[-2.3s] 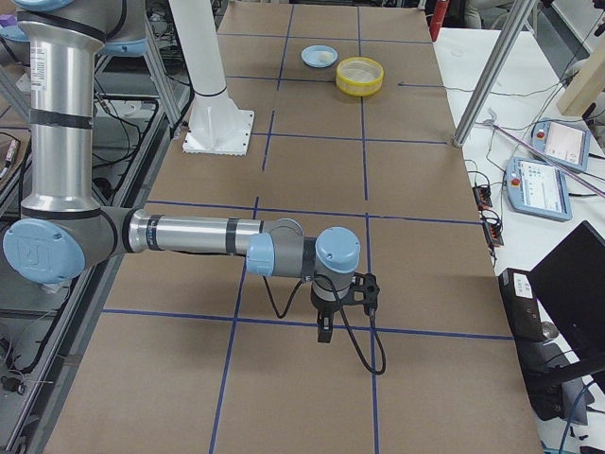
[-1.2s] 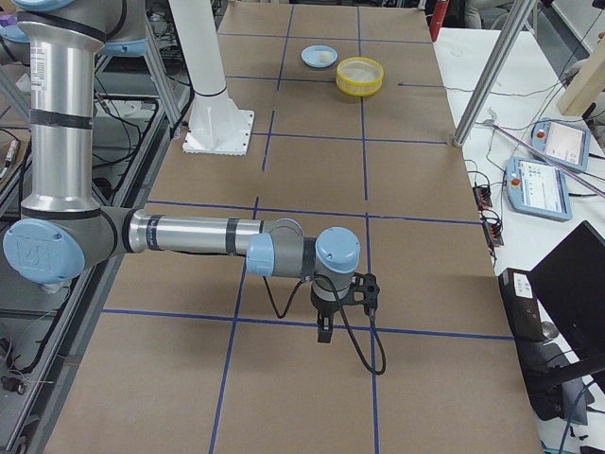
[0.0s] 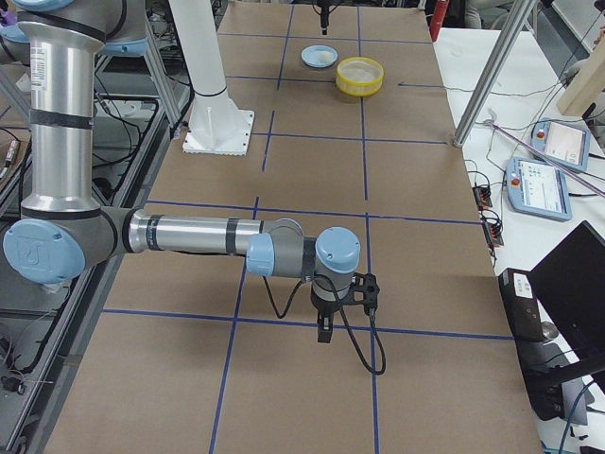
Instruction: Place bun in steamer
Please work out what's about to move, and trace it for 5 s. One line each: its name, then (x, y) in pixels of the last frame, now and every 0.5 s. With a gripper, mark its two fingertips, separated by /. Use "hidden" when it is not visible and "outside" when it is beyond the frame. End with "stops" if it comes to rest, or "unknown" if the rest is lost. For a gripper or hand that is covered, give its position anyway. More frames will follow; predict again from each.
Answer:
robot's left gripper: (326, 31)/(324, 39) (329, 50)/(327, 59) (329, 51)/(325, 60) (327, 51)/(323, 61) (327, 52)/(323, 62) (327, 53)/(322, 62) (325, 54)/(321, 63) (326, 56)/(322, 64) (325, 60)/(322, 65) stops

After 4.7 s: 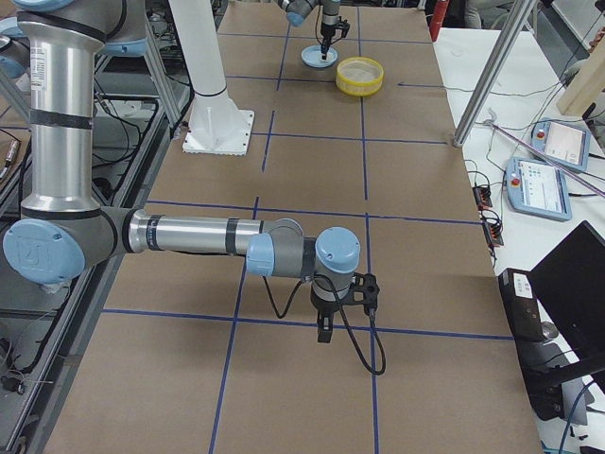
white bun: (325, 57) (335, 41) (344, 24) (353, 18) (360, 40) (359, 55) (357, 70) stops
robot's left gripper: (324, 61)/(323, 63) (321, 55)/(320, 57) (334, 29)/(333, 31) (353, 17)/(353, 20) (359, 41)/(359, 43) (356, 68)/(355, 70) (355, 74)/(355, 76) (356, 75)/(355, 78) (358, 72)/(356, 78) (361, 57)/(358, 66) (362, 22)/(357, 30)

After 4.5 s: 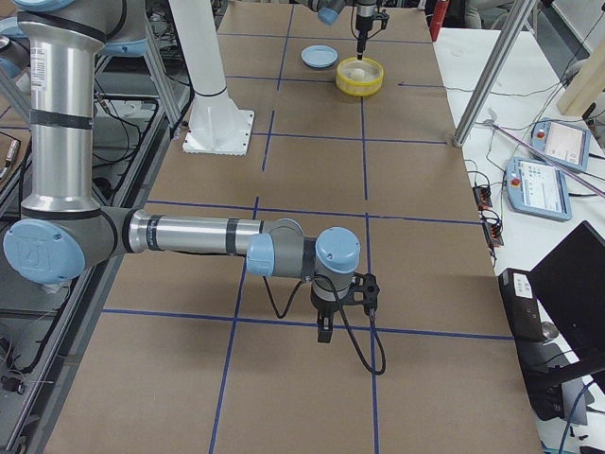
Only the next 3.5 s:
robot's left gripper: (361, 55)/(358, 63) (363, 18)/(357, 26) outside outside outside/(332, 1) stops

